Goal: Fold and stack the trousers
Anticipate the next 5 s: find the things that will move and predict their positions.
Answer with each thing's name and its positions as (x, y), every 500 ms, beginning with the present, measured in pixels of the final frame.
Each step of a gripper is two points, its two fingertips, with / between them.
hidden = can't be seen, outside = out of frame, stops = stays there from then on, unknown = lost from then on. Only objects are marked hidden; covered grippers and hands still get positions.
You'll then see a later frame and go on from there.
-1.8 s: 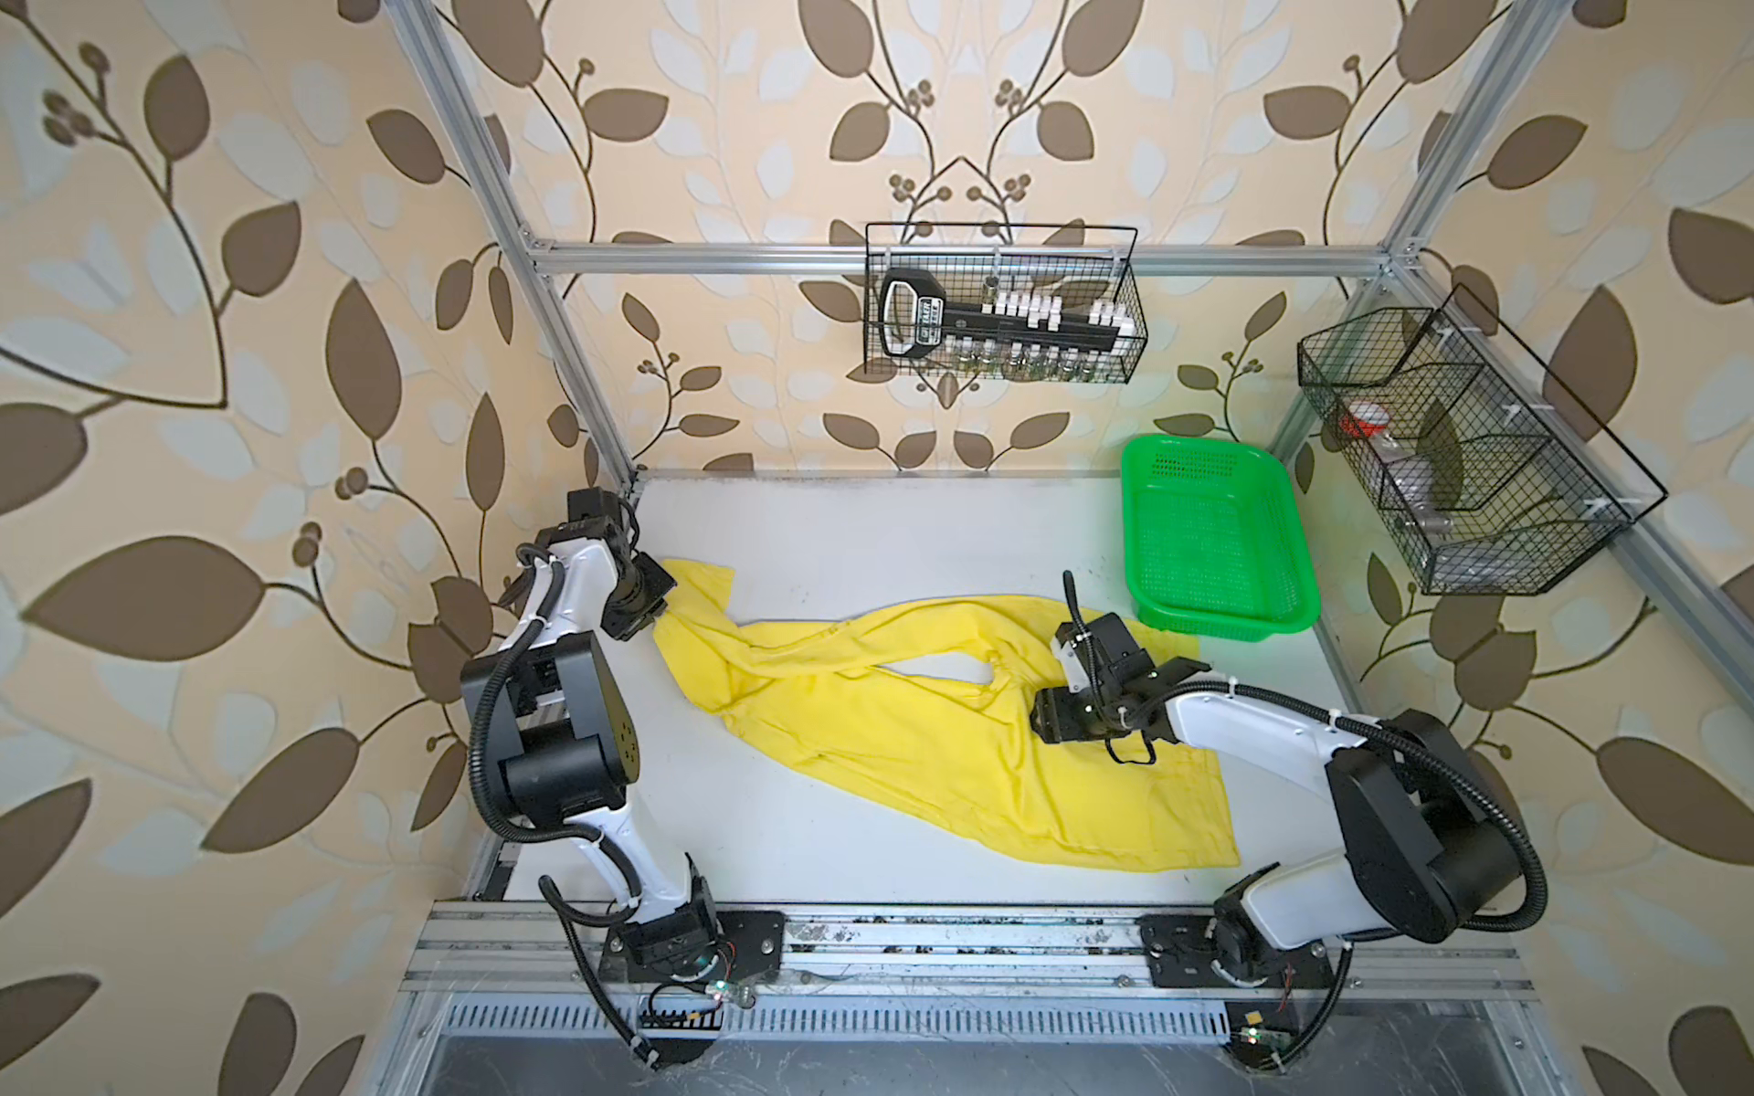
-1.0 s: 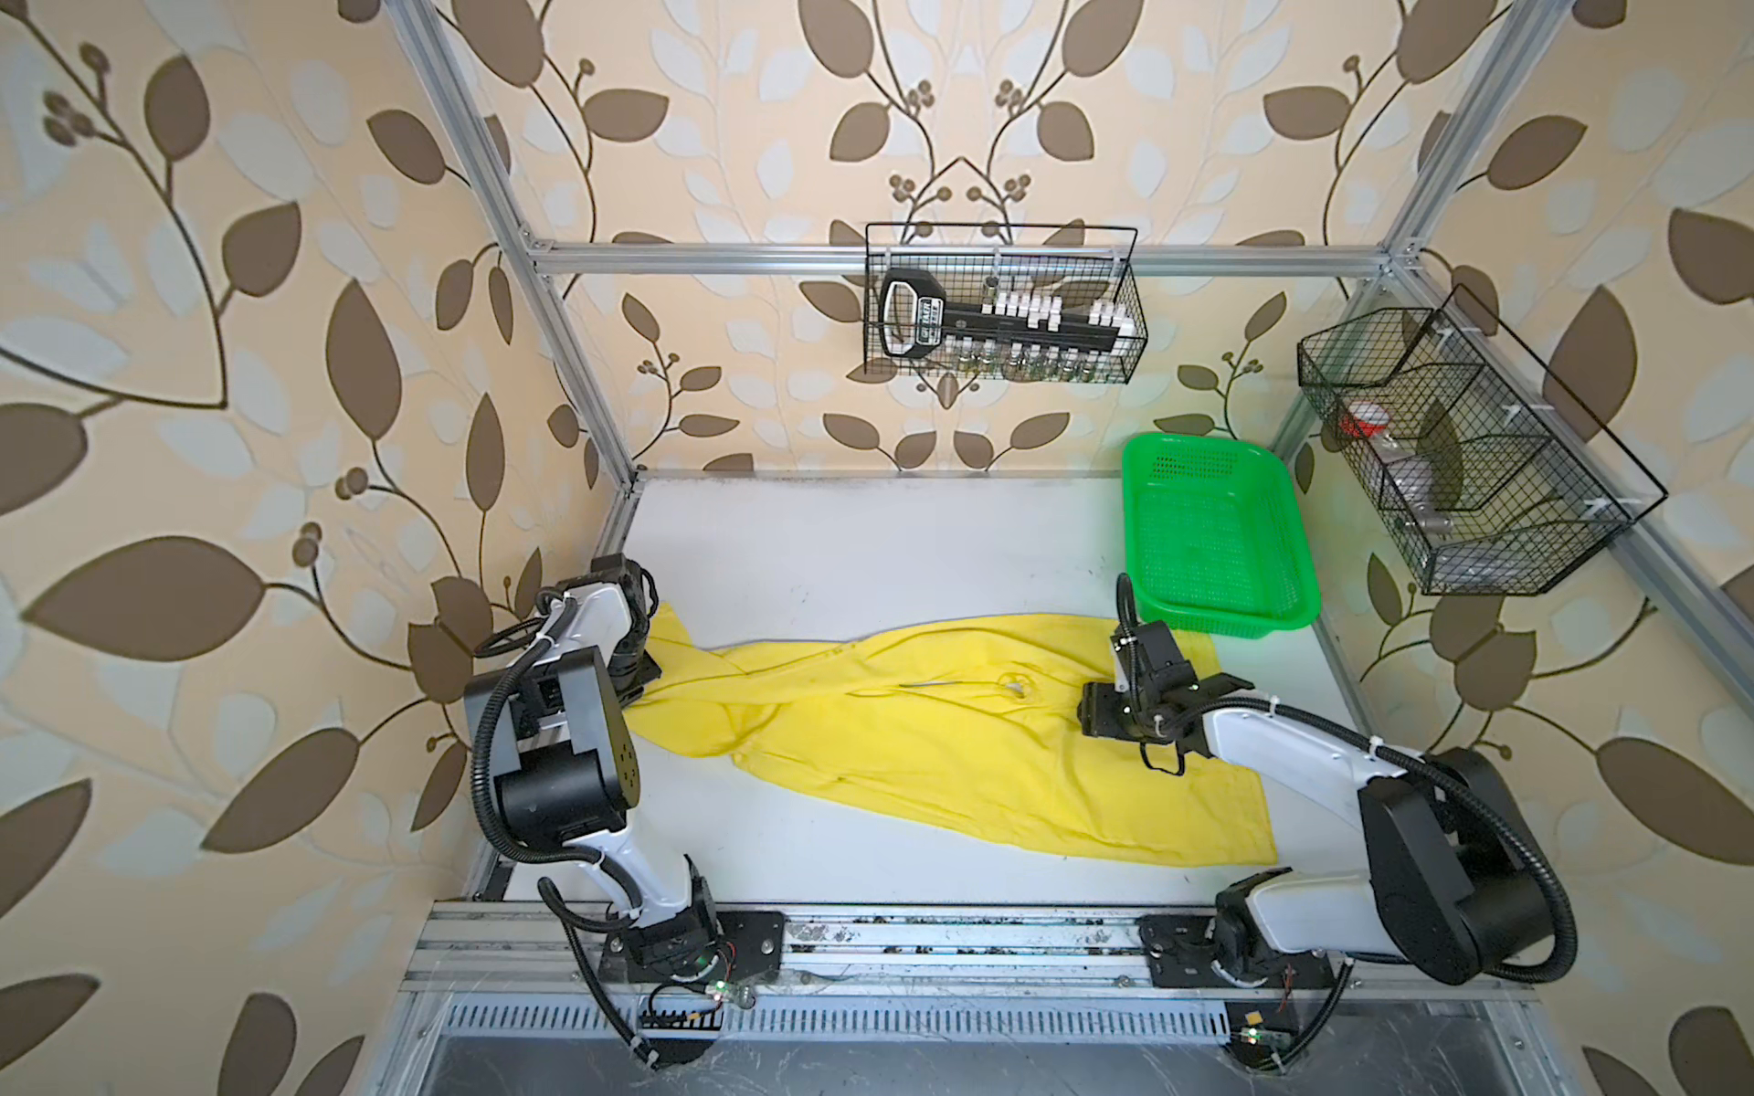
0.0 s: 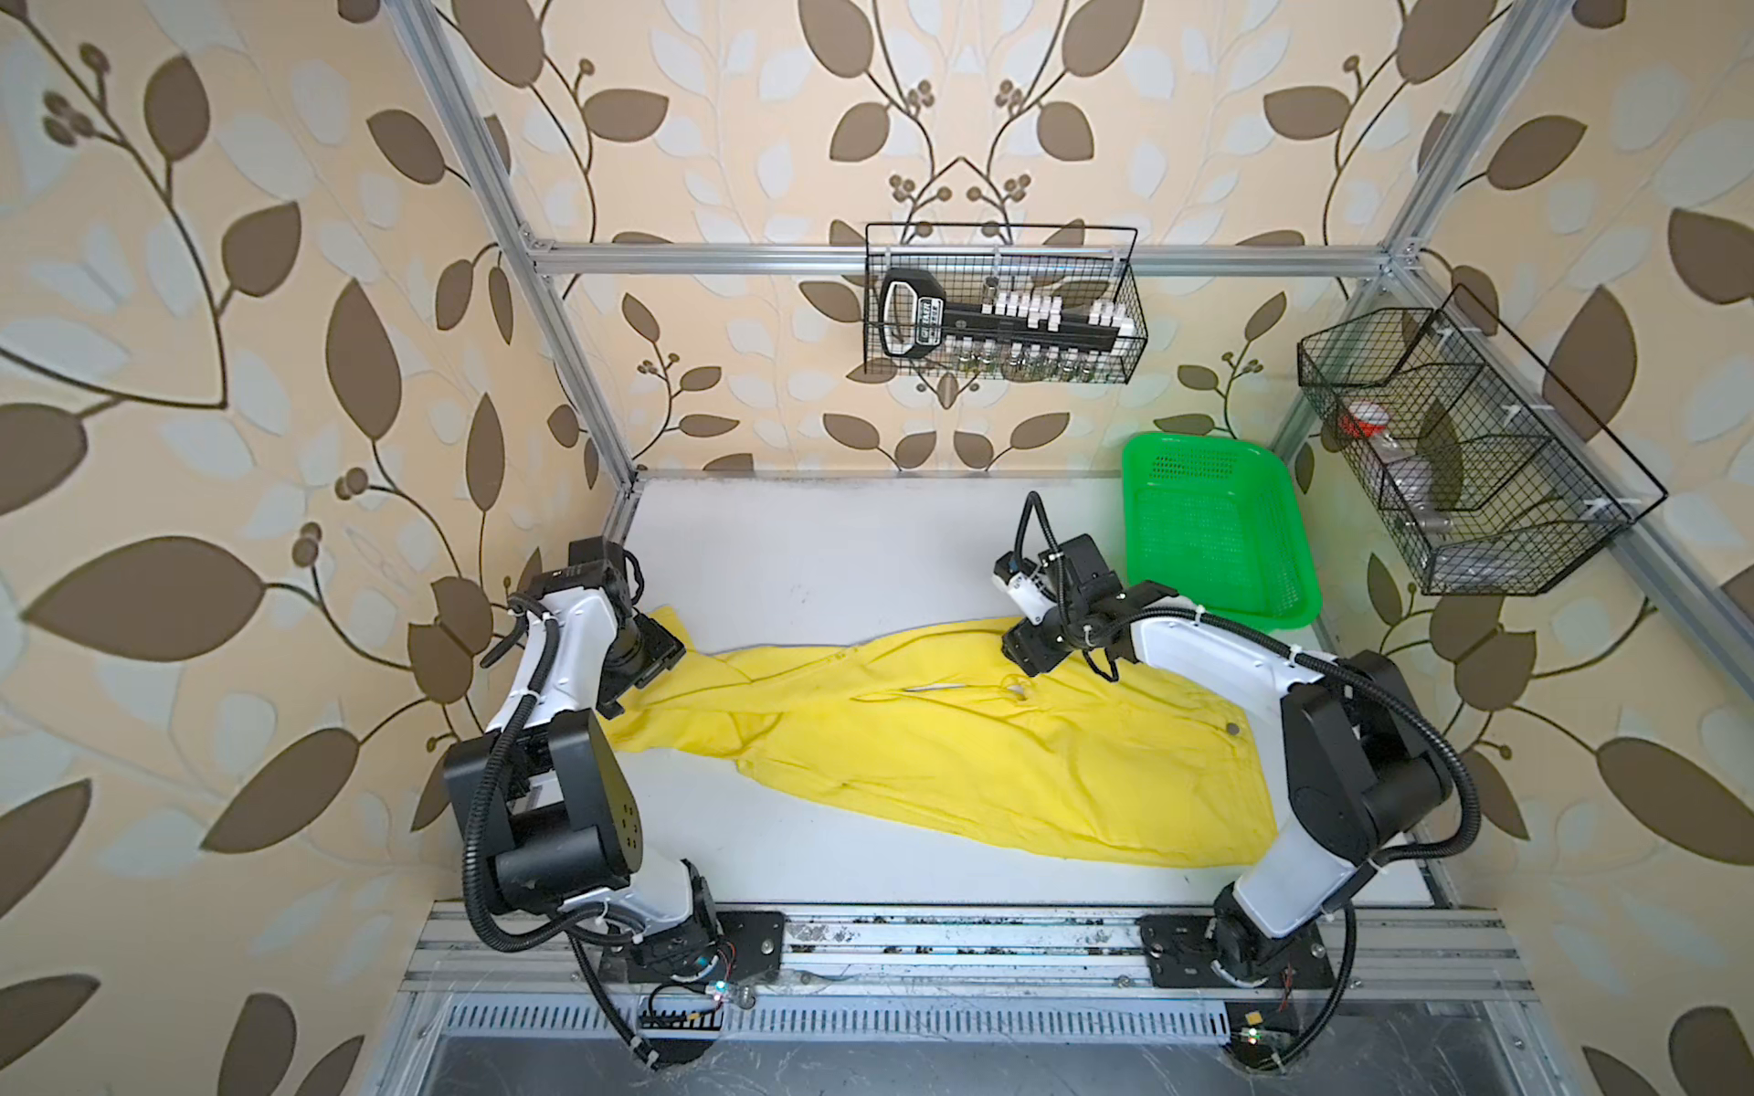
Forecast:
yellow trousers: (981, 734) (981, 734) (981, 734) (973, 731) (964, 726) (962, 722) (962, 721) stops
left gripper: (628, 710)/(674, 674) (641, 718)/(677, 680) (647, 704)/(658, 696) (640, 655)/(649, 646) (649, 595)/(657, 587) (674, 568)/(683, 561) (689, 571)/(710, 562) (694, 607)/(723, 591) (698, 642)/(735, 621) (688, 640)/(714, 625) (674, 627)/(685, 622)
right gripper: (1009, 649)/(1030, 674) (997, 649)/(1022, 674) (1000, 658)/(1022, 680) (1002, 658)/(1021, 676) (1005, 654)/(1020, 671) (1013, 646)/(1027, 663) (1015, 638)/(1029, 654) (1000, 627)/(1014, 642) (984, 616)/(998, 630) (982, 602)/(996, 615) (984, 586)/(997, 600)

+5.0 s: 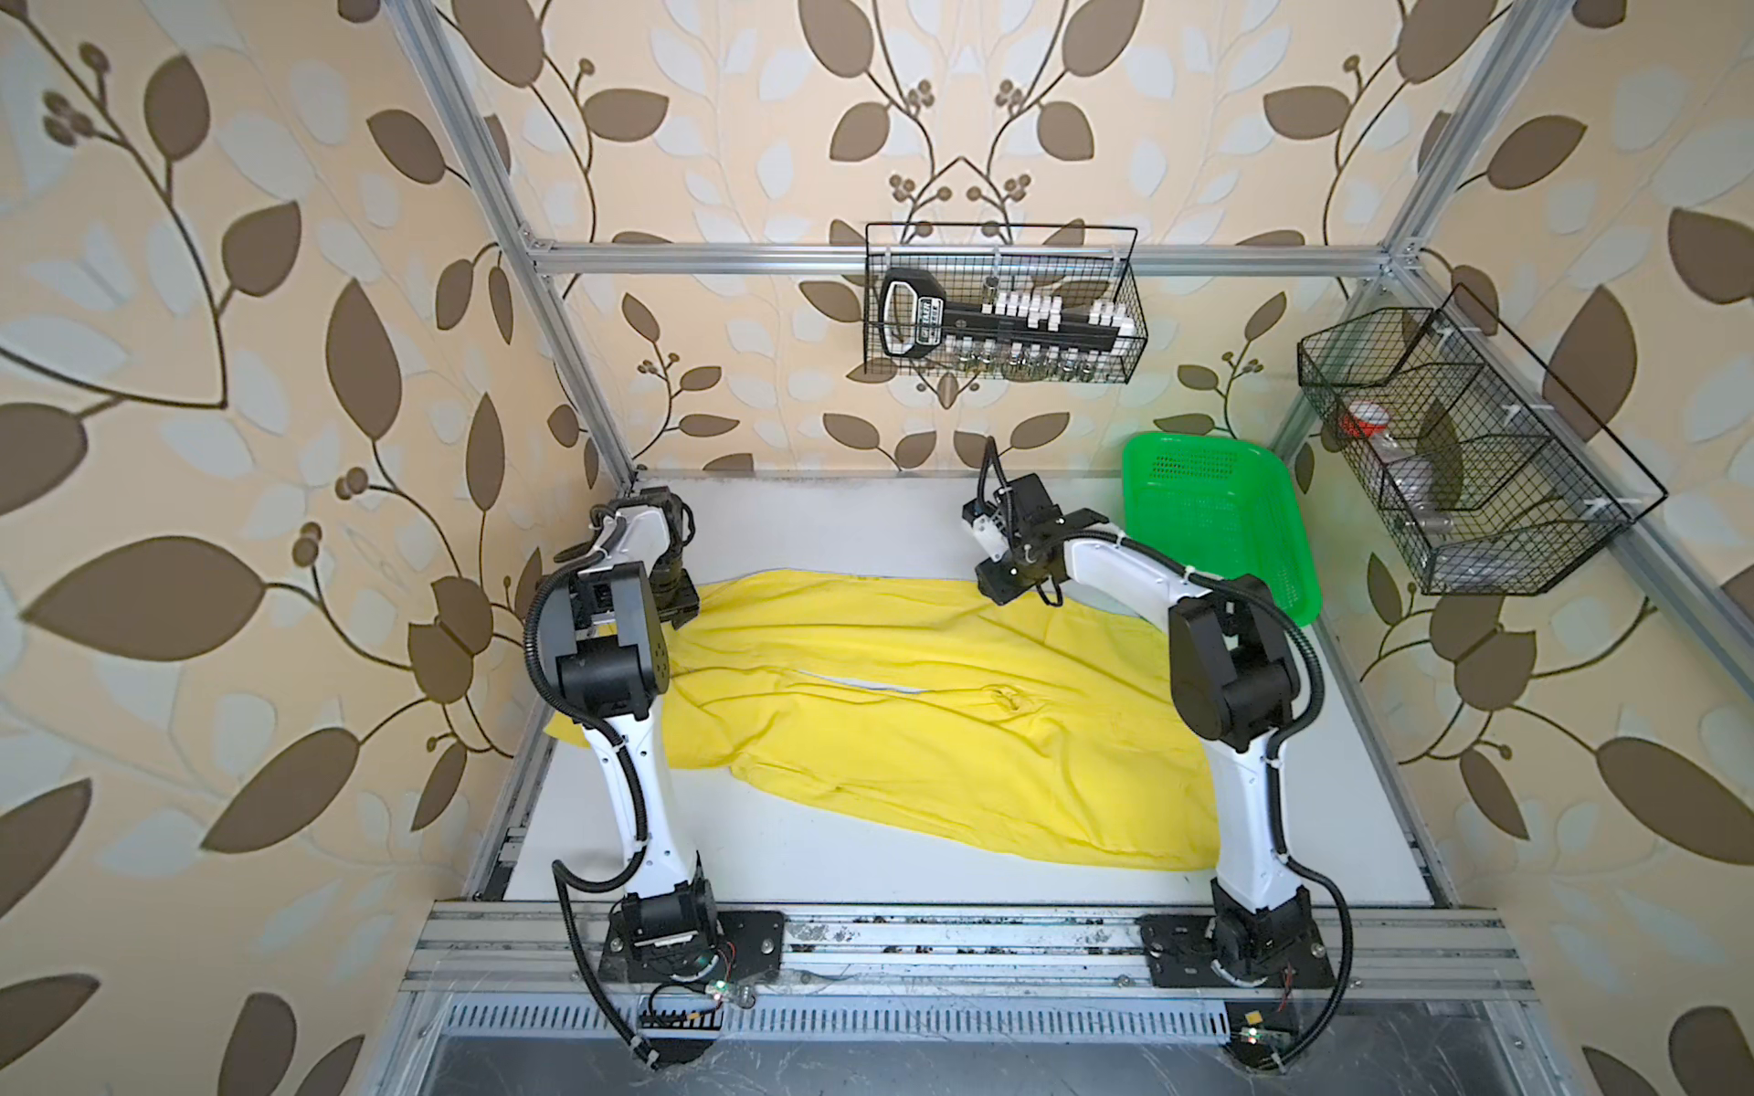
yellow trousers: (954, 710) (947, 708) (943, 705) (943, 704) (943, 704) (943, 704) (943, 704) (954, 701) (981, 711) (995, 715) (1004, 717)
left gripper: (674, 627)/(685, 622) (665, 581)/(676, 575) (658, 544)/(677, 537) (657, 553)/(684, 545) (650, 598)/(686, 583) (650, 616)/(688, 595) (655, 627)/(691, 603) (658, 630)/(691, 608) (687, 644)/(720, 626) (719, 623)/(740, 613) (761, 597)/(787, 593)
right gripper: (984, 586)/(997, 600) (1009, 663)/(1028, 682) (1022, 704)/(1044, 726) (1020, 698)/(1042, 720) (1020, 695)/(1042, 719) (1020, 693)/(1044, 721) (1107, 707)/(1113, 723) (1135, 701)/(1140, 712) (1178, 705)/(1185, 714) (1175, 707)/(1183, 715) (1152, 709)/(1160, 717)

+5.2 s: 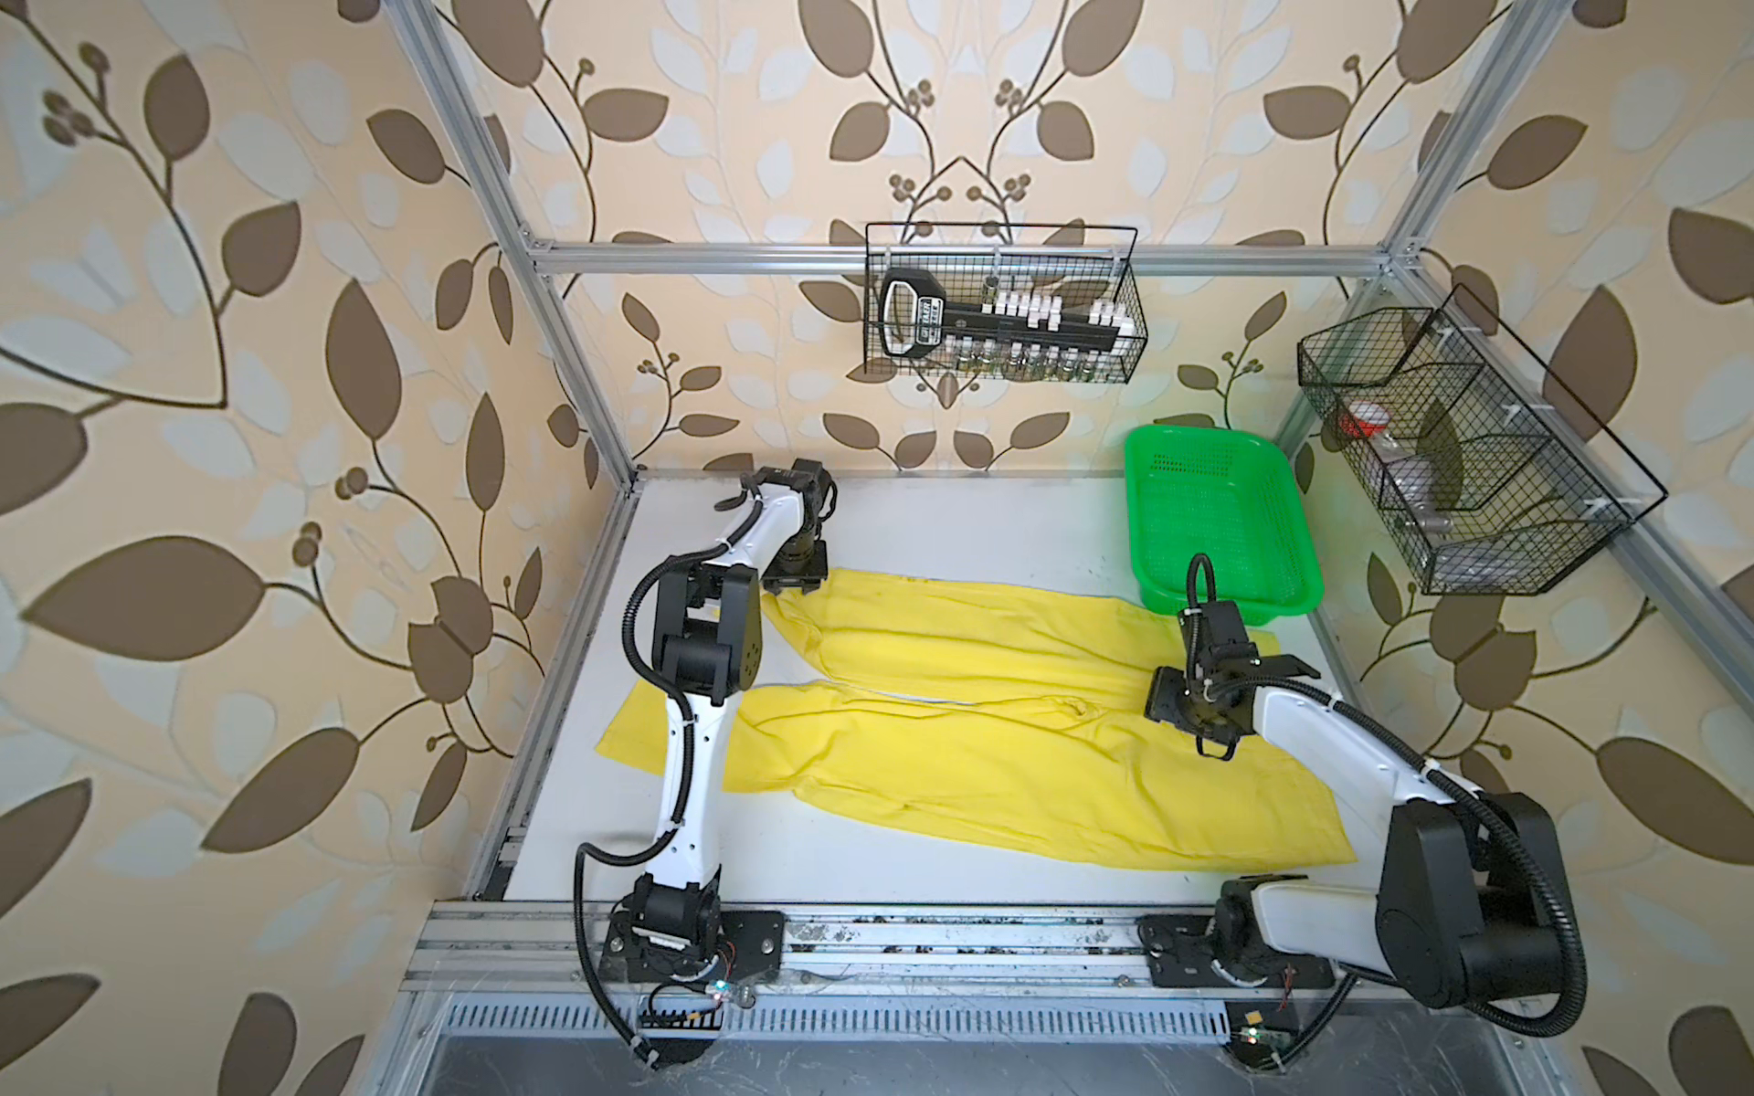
yellow trousers: (1009, 718) (1004, 716) (992, 712) (992, 712) (990, 710) (989, 710) (987, 710) (978, 710) stops
left gripper: (781, 592)/(814, 589) (766, 561)/(780, 561) (692, 560)/(713, 557) (668, 597)/(700, 585) (674, 585)/(705, 570) (680, 580)/(706, 567) (672, 575)/(692, 566) (653, 578)/(666, 573) (661, 586)/(678, 578) (682, 584)/(723, 566) (692, 574)/(736, 553)

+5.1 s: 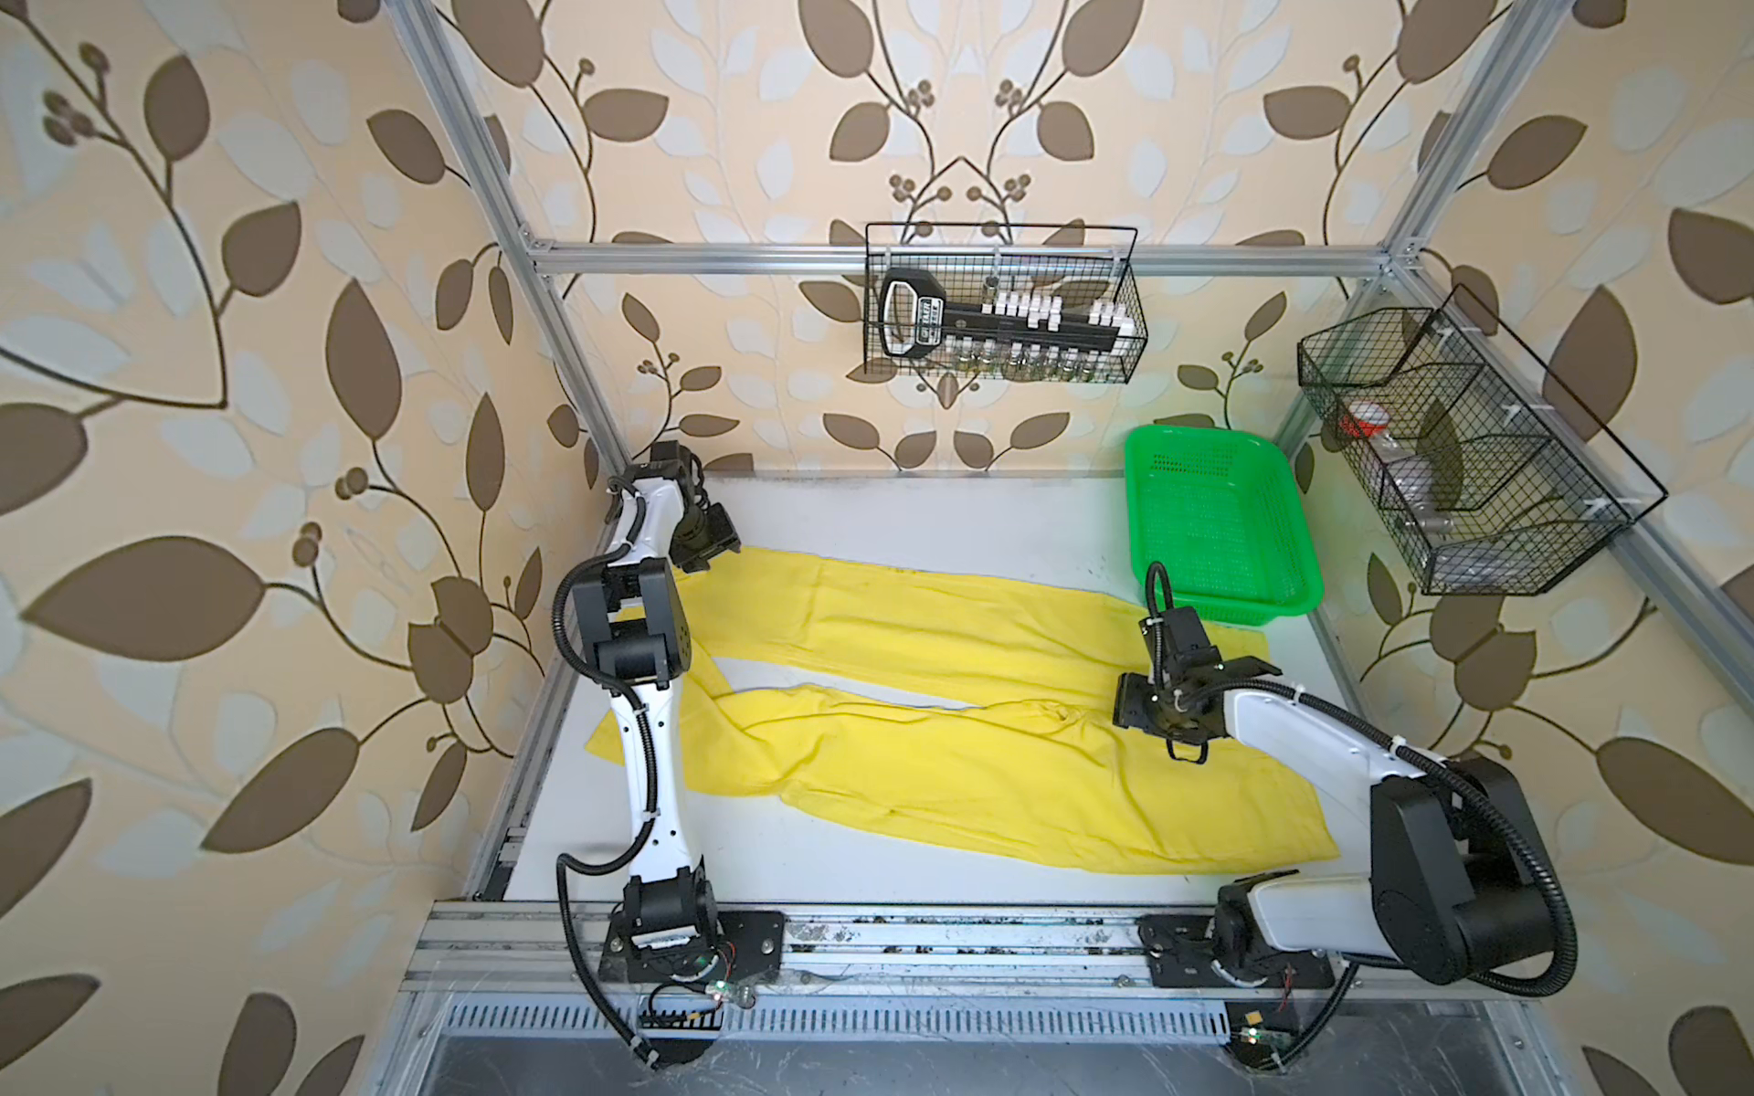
left gripper: (693, 573)/(737, 551) (675, 560)/(714, 542) (660, 593)/(699, 579) (650, 648)/(692, 633) (644, 660)/(681, 642) (646, 663)/(665, 652) (625, 666)/(637, 658) (614, 674)/(636, 662) (625, 720)/(662, 697) (642, 792)/(682, 753) (643, 784)/(680, 751)
right gripper: (1113, 718)/(1121, 726) (1113, 718)/(1121, 730) (1085, 711)/(1098, 736) (1047, 715)/(1066, 751) (1026, 736)/(1048, 770) (1011, 747)/(1031, 778) (1014, 748)/(1031, 776) (1002, 737)/(1022, 768) (967, 748)/(1000, 780) (932, 812)/(983, 836) (935, 852)/(983, 872)

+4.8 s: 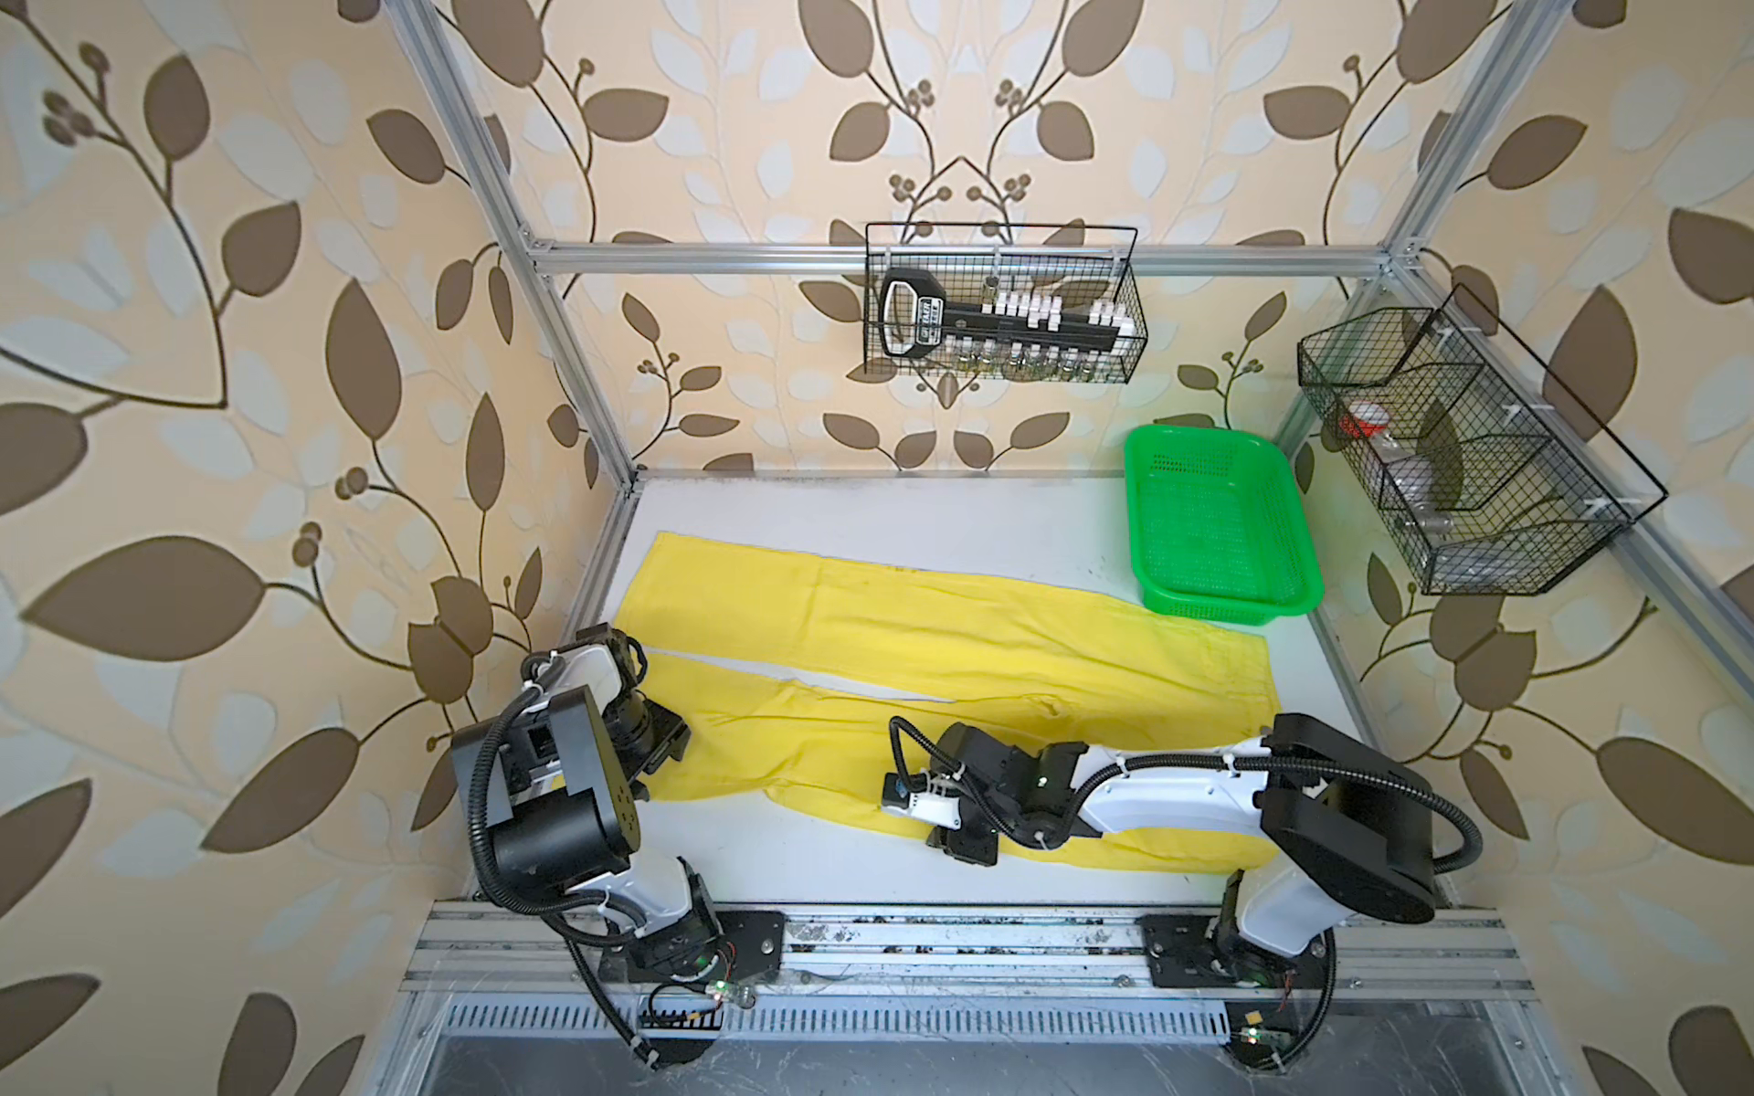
left gripper: (644, 792)/(682, 753) (642, 768)/(676, 747) (647, 756)/(700, 715) (748, 753)/(800, 724) (764, 802)/(808, 785) (747, 830)/(795, 809) (681, 829)/(733, 774) (644, 827)/(676, 764) (641, 823)/(668, 760) stops
right gripper: (932, 841)/(981, 863) (940, 874)/(985, 891) (927, 808)/(973, 836) (936, 753)/(977, 789) (940, 743)/(981, 776) (951, 740)/(990, 773) (1059, 689)/(1082, 731) (1190, 738)/(1234, 804) (1221, 780)/(1257, 851) (1233, 806)/(1251, 842) (1243, 809)/(1252, 827)

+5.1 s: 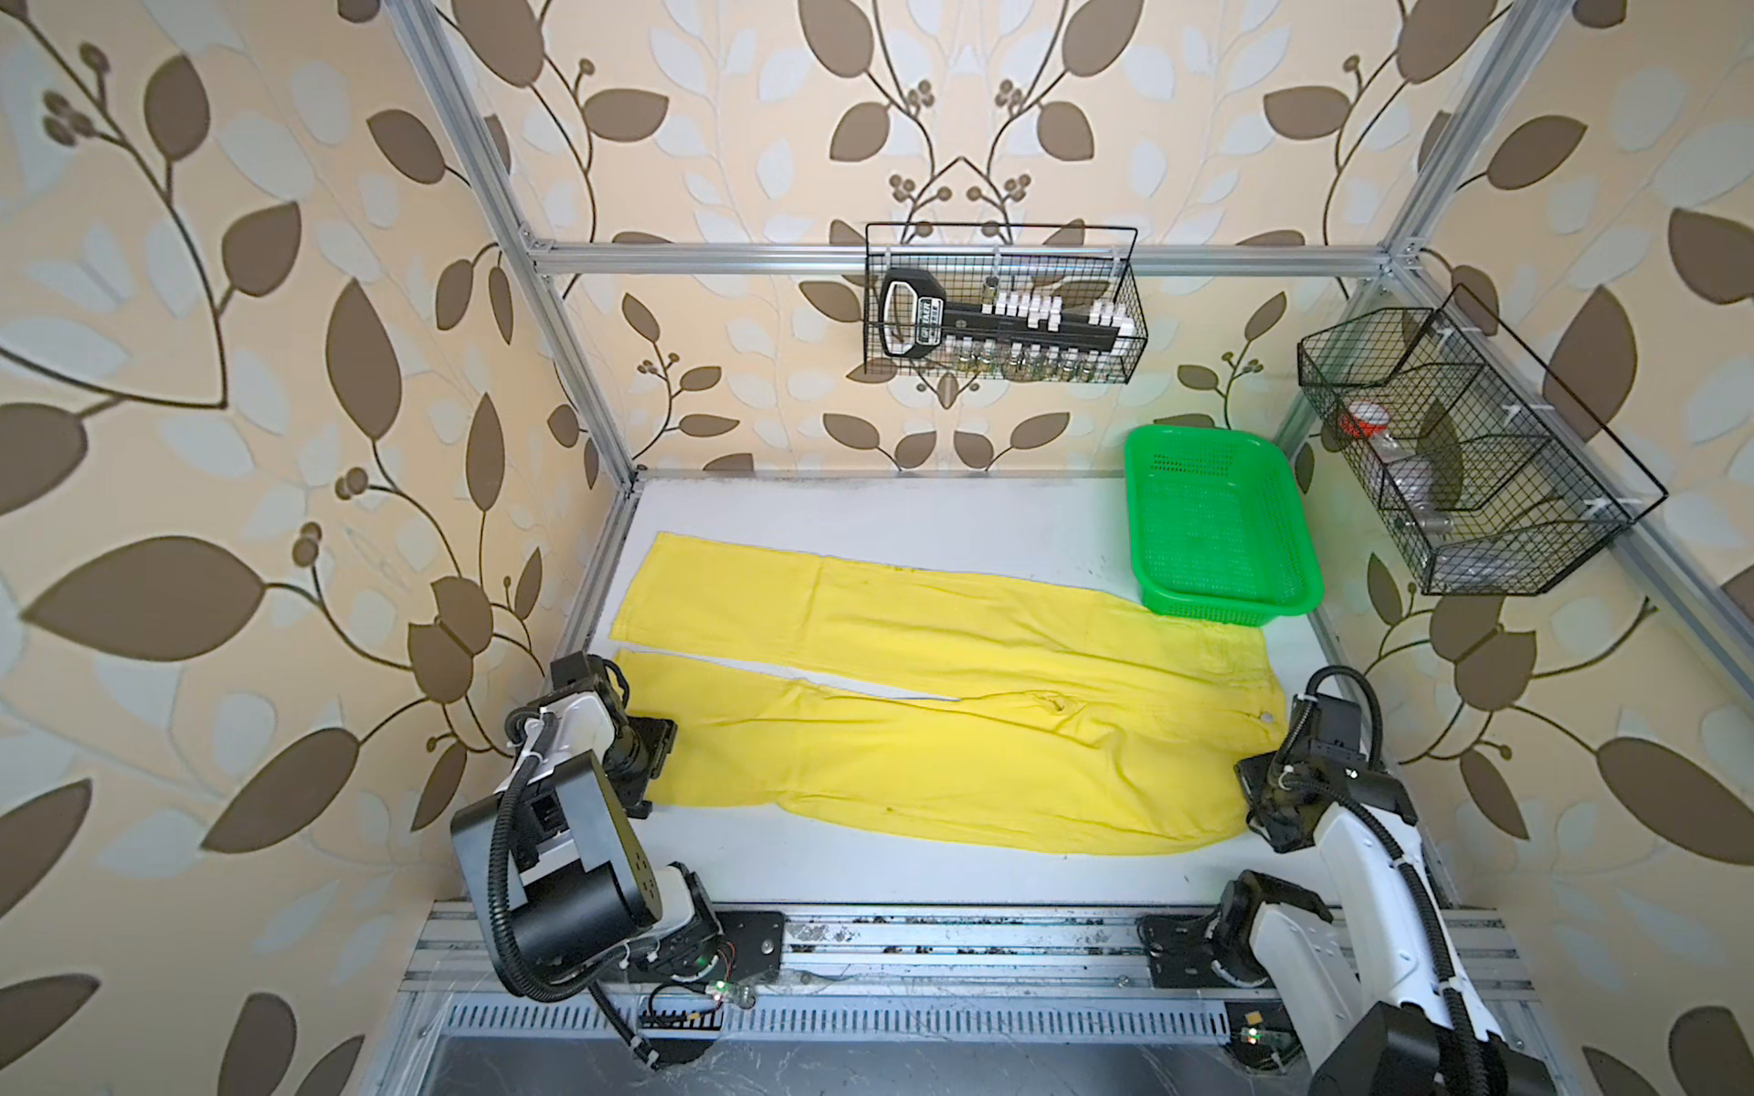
yellow trousers: (946, 707) (946, 704) (948, 688) (971, 700) (957, 687) (952, 670) (968, 659) stops
left gripper: (641, 811)/(666, 756) (633, 770)/(644, 756) (619, 745)/(628, 734) (602, 734)/(610, 723) (623, 655)/(631, 646) (659, 585)/(668, 577) (685, 548)/(693, 539) (686, 548)/(712, 530) (683, 566)/(730, 533) (698, 607)/(744, 577) (707, 622)/(751, 592)
right gripper: (1244, 808)/(1253, 825) (1247, 800)/(1255, 817) (1269, 767)/(1277, 784) (1282, 787)/(1290, 803) (1283, 752)/(1291, 768) (1272, 705)/(1281, 722) (1260, 675)/(1270, 692) (1247, 653)/(1272, 689) (1238, 641)/(1277, 695) (1226, 669)/(1270, 730) (1195, 704)/(1241, 756)

